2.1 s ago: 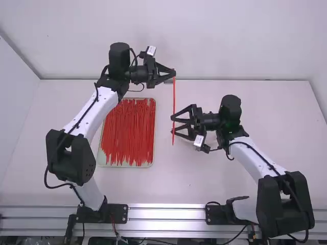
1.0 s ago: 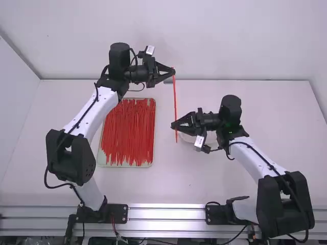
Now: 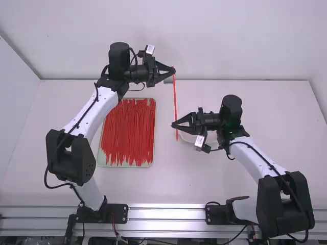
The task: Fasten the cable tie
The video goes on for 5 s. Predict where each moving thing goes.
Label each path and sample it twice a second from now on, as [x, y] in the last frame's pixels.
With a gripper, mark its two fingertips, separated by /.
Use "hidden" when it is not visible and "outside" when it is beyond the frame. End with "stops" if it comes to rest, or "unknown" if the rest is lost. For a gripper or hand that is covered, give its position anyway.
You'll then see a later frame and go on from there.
red cable tie: [175, 104] [175, 105] [175, 105] [176, 102] [175, 99] [175, 91] [176, 85] [173, 91] [171, 93] [168, 95] [168, 95]
robot's left gripper: [175, 71]/[175, 71] [175, 71]/[175, 71] [175, 72]/[175, 72] [175, 73]/[175, 73] [175, 73]/[175, 73] [176, 68]/[176, 68] [176, 68]/[176, 68] [176, 78]/[176, 78] [173, 84]/[173, 84] stops
robot's right gripper: [172, 126]/[172, 126] [172, 125]/[172, 124] [172, 125]/[172, 125] [173, 123]/[173, 123] [171, 123]/[171, 123] [172, 112]/[172, 112] [174, 97]/[174, 97] [168, 99]/[168, 99] [164, 104]/[164, 104] stops

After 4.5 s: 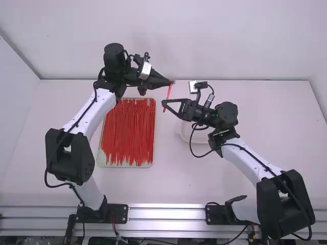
red cable tie: [168, 95] [168, 95] [169, 95] [169, 96] [169, 96] [172, 97] [174, 98] [175, 98] [177, 97] [180, 97] [174, 96]
robot's left gripper: [172, 83]/[172, 83] [172, 83]/[172, 83] [174, 84]/[174, 84] [174, 86]/[174, 86] [174, 87]/[174, 87] [177, 89]/[177, 89] [178, 91]/[178, 91] [179, 91]/[179, 91] [181, 91]/[181, 91] [183, 93]/[183, 93] [178, 91]/[178, 91]
robot's right gripper: [163, 103]/[163, 103] [163, 102]/[163, 102] [163, 102]/[163, 102] [163, 102]/[163, 102] [165, 101]/[165, 101] [169, 98]/[169, 98] [172, 96]/[172, 96] [173, 96]/[173, 96] [176, 95]/[176, 95] [180, 94]/[180, 94] [185, 90]/[185, 90]

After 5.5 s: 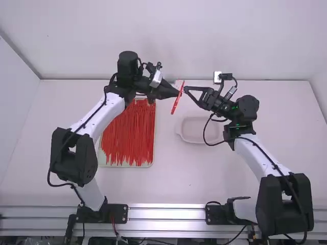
red cable tie: [177, 99] [180, 101] [182, 104] [183, 107] [186, 110] [187, 110] [185, 103] [173, 85] [170, 81] [174, 84] [175, 84]
robot's left gripper: [182, 95]/[182, 95] [185, 97]/[185, 97] [187, 99]/[187, 99] [186, 105]/[186, 105] [183, 118]/[183, 118] [183, 119]/[183, 119] [182, 120]/[182, 120] [170, 99]/[170, 99] [167, 97]/[167, 97] [171, 99]/[171, 99] [172, 99]/[172, 99]
robot's right gripper: [185, 88]/[185, 89] [185, 86]/[185, 86] [185, 85]/[185, 85] [187, 88]/[187, 88] [198, 86]/[198, 86] [200, 84]/[200, 84] [206, 78]/[206, 78] [204, 87]/[203, 83] [185, 93]/[186, 92] [173, 92]/[175, 88] [172, 89]/[173, 88]

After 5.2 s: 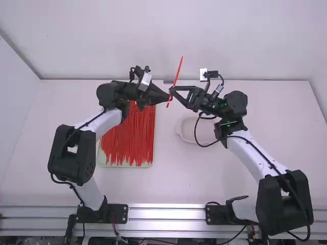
red cable tie: [175, 84] [176, 80] [178, 80] [181, 81] [189, 80] [195, 82] [198, 92] [204, 103] [205, 109] [203, 115] [203, 118]
robot's left gripper: [172, 98]/[172, 98] [172, 98]/[172, 98] [173, 99]/[173, 99] [166, 78]/[164, 98] [164, 80]/[162, 87] [157, 89]/[163, 87] [152, 102]/[161, 101] [154, 111]/[162, 112] [155, 108]/[163, 110] stops
robot's right gripper: [170, 90]/[171, 89] [171, 89]/[171, 89] [173, 90]/[173, 90] [176, 92]/[176, 92] [182, 90]/[182, 90] [188, 92]/[188, 92] [194, 99]/[194, 99] [199, 108]/[199, 108] [201, 115]/[201, 115] [200, 120]/[200, 120] [199, 122]/[199, 122]

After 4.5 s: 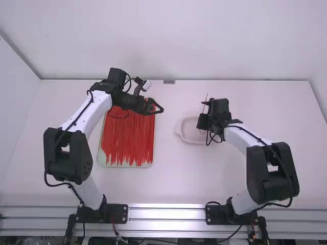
red cable tie: [203, 115] [203, 118] [196, 126] stops
robot's left gripper: [154, 108]/[163, 111] [154, 108]/[163, 110] [154, 108]/[163, 110] [149, 107]/[159, 108] [144, 107]/[155, 111] [139, 104]/[154, 109] [135, 104]/[151, 107] [121, 102]/[137, 103] [111, 101]/[124, 102] [102, 103]/[107, 103] [105, 123]/[105, 123]
robot's right gripper: [200, 120]/[200, 120] [199, 122]/[199, 122] [195, 122]/[203, 123] [192, 124]/[211, 127] [194, 123]/[214, 126] [193, 123]/[214, 126] [194, 123]/[216, 126] [207, 118]/[226, 121] [228, 121]/[241, 121] [230, 138]/[234, 138] [231, 144]/[231, 144]

